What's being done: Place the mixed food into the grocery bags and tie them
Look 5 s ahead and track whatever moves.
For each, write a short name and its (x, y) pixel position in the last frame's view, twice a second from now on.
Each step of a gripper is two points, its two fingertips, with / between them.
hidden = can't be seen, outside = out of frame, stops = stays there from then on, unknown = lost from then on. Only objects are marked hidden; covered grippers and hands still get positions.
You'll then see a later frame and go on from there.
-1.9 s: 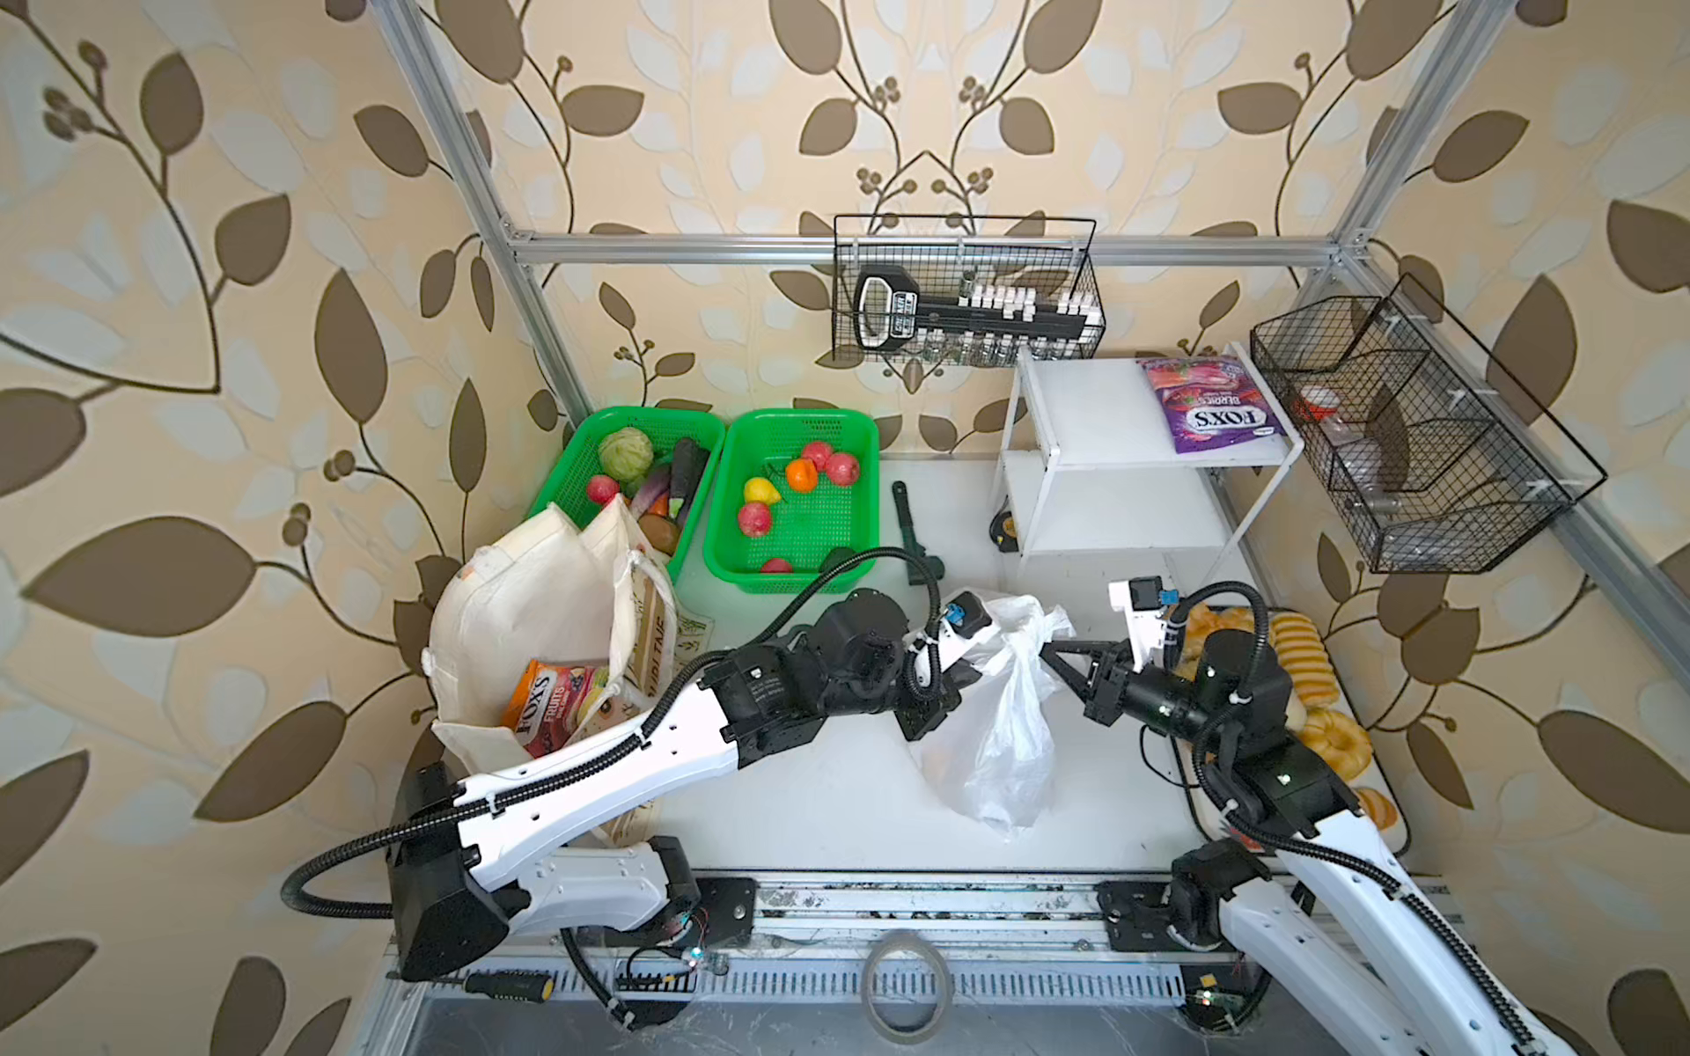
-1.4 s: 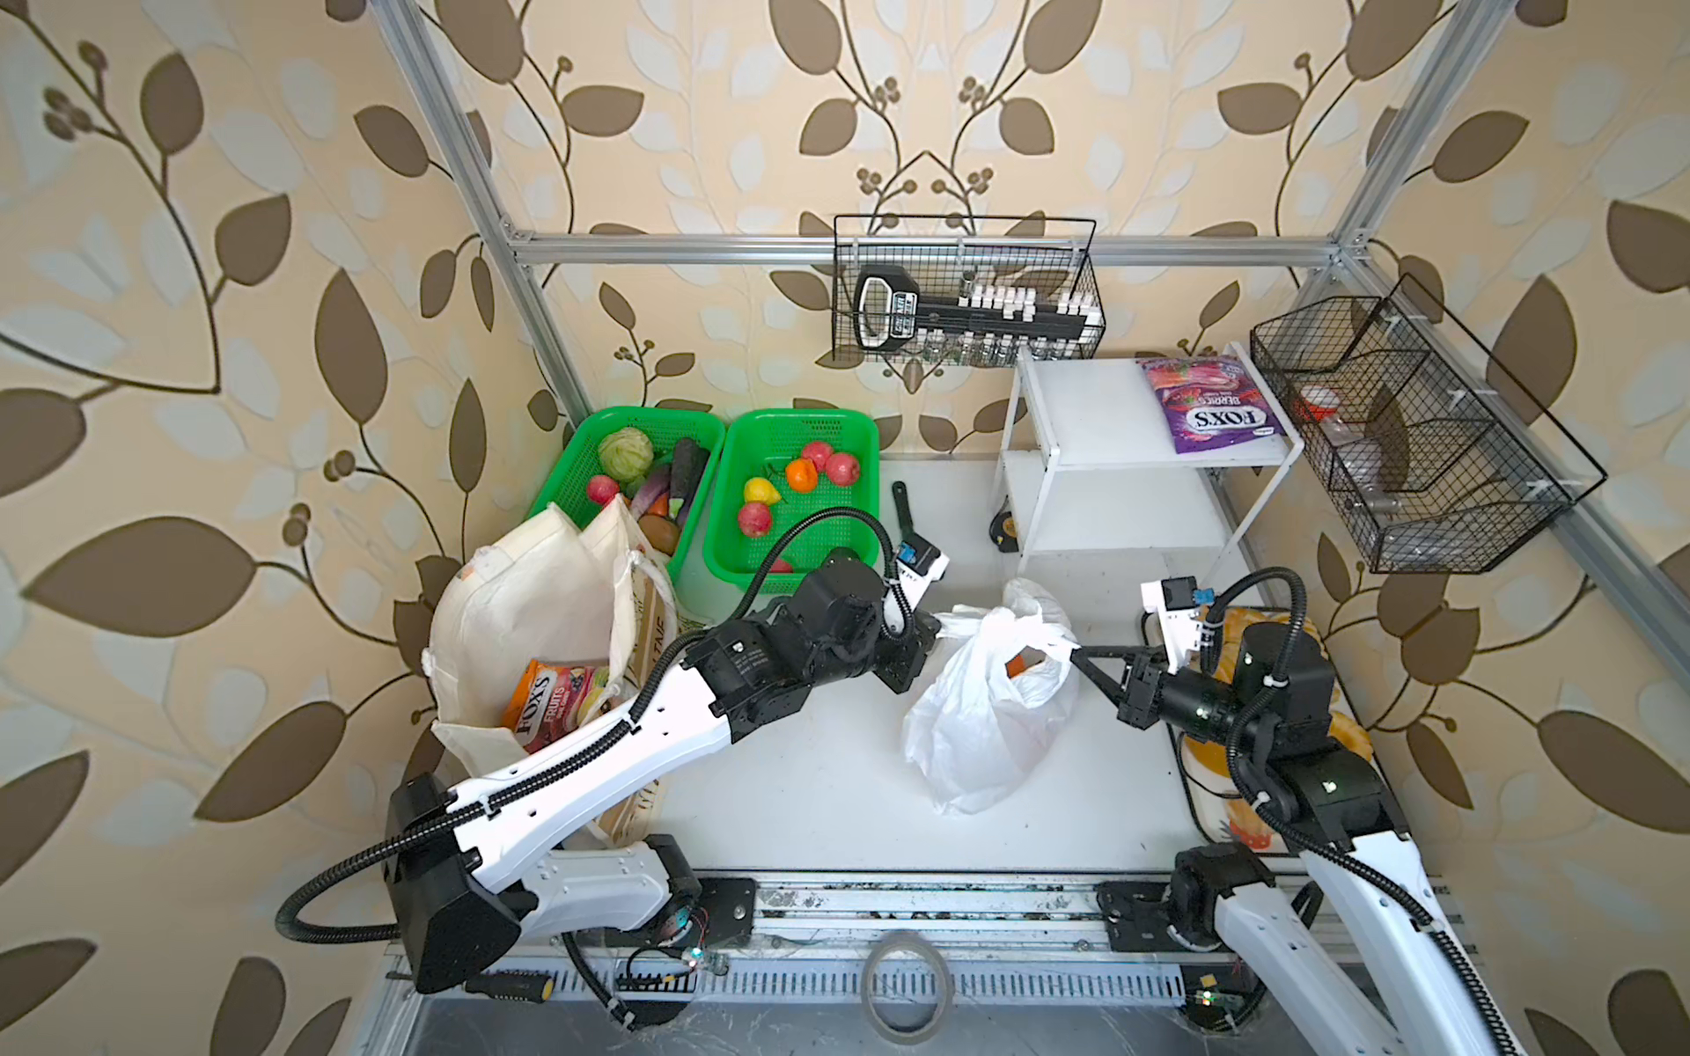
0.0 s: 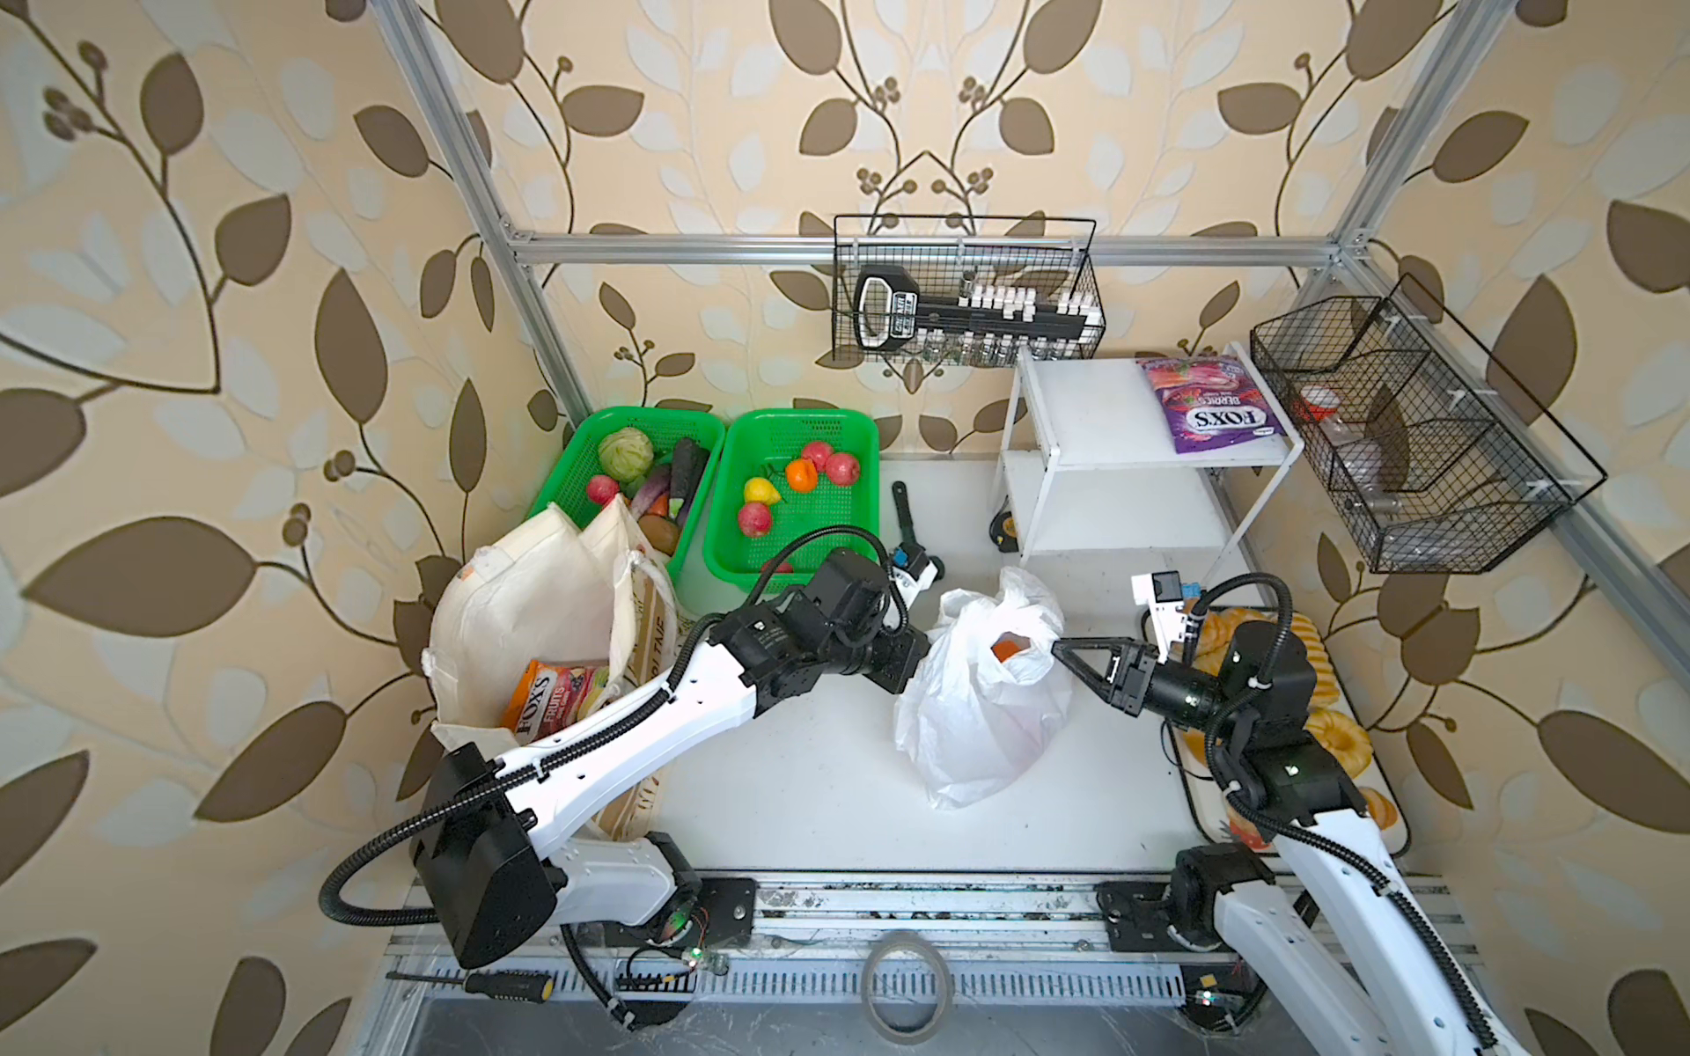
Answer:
robot's left gripper: (930, 647)/(930, 647) (932, 649)/(932, 649) (934, 651)/(934, 651) (921, 639)/(921, 639) (898, 633)/(898, 633) (910, 647)/(910, 647) (911, 648)/(911, 648) (892, 635)/(892, 635) (862, 654)/(862, 654) (859, 649)/(877, 658) (851, 627)/(891, 677)
robot's right gripper: (1054, 647)/(1059, 645) (1040, 640)/(1048, 638) (1031, 637)/(1033, 637) (1050, 656)/(1051, 656) (1100, 665)/(1101, 665) (1065, 649)/(1078, 651) (1054, 668)/(1058, 668) (1090, 645)/(1090, 645) (1102, 676)/(1103, 676) (1098, 658)/(1099, 658) (1089, 650)/(1090, 650)

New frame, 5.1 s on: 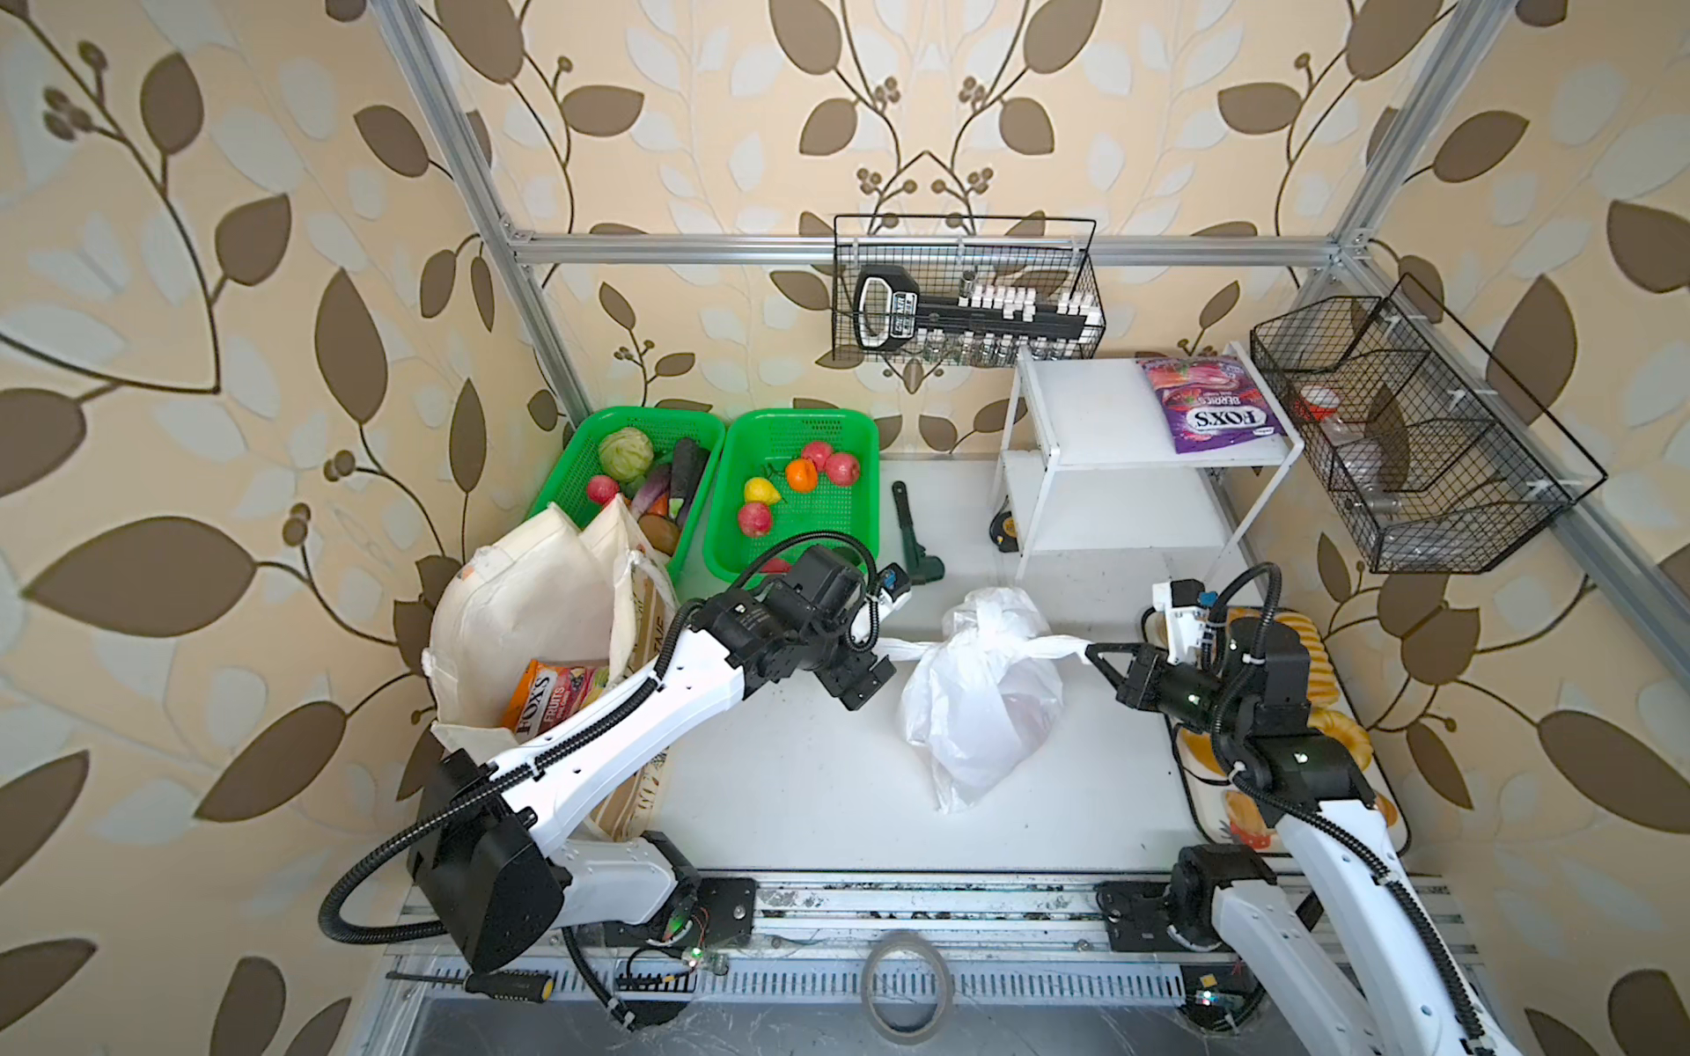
white plastic bag: (980, 692) (980, 692) (980, 694) (980, 694) (982, 694) (982, 705) (980, 702) (981, 702) (985, 704) (985, 707) (951, 668)
robot's left gripper: (846, 620)/(887, 674) (860, 630)/(889, 684) (885, 670)/(885, 671) (886, 678)/(886, 678) (882, 671)/(882, 671) (863, 677)/(863, 677) (857, 665)/(857, 665) (859, 580)/(901, 613) (959, 632)/(999, 690) (970, 667)/(992, 705) (951, 637)/(951, 638)
robot's right gripper: (1089, 650)/(1090, 650) (1083, 650)/(1086, 650) (1071, 653)/(1086, 667) (1052, 646)/(1059, 662) (1076, 636)/(1076, 636) (1096, 670)/(1097, 671) (1109, 667)/(1109, 668) (1128, 622)/(1153, 644) (1143, 621)/(1172, 645) (1130, 623)/(1157, 647) (1127, 615)/(1152, 638)

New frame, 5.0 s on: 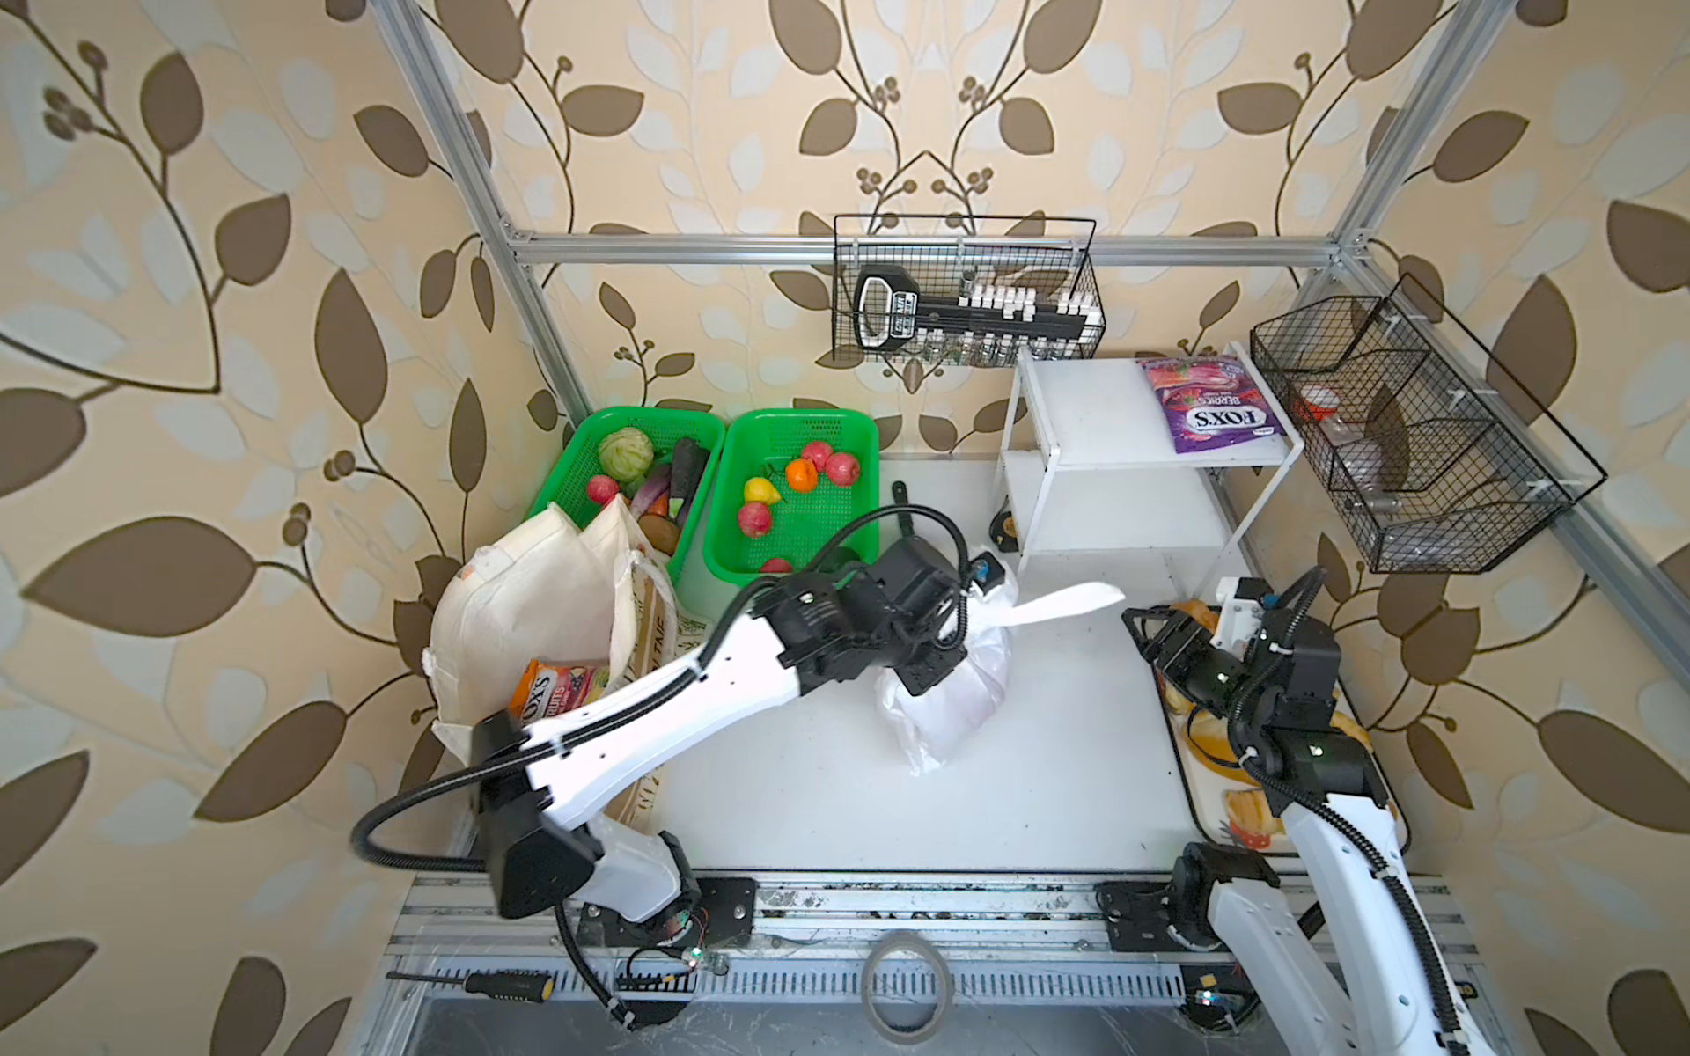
white plastic bag: (951, 668) (681, 494) (462, 494) (536, 597) (576, 641) (580, 643) (575, 658) (570, 649) (554, 634) (536, 634) (525, 631)
robot's left gripper: (951, 637)/(951, 638) (666, 482)/(667, 483) (475, 500)/(476, 500) (564, 599)/(565, 599) (605, 623)/(606, 623) (577, 573)/(602, 572) (586, 637)/(618, 630) (556, 542)/(617, 529) (823, 597)/(865, 612) (721, 627)/(771, 626) (686, 619)/(741, 618)
robot's right gripper: (1127, 615)/(1152, 638) (1101, 598)/(1132, 611) (1069, 591)/(1101, 601) (1059, 589)/(1091, 598) (1054, 570)/(1087, 579) (1073, 563)/(1105, 573) (1080, 563)/(1111, 573) (1089, 564)/(1120, 573) (1086, 581)/(1135, 588) (1104, 618)/(1164, 620) (1106, 633)/(1160, 633)

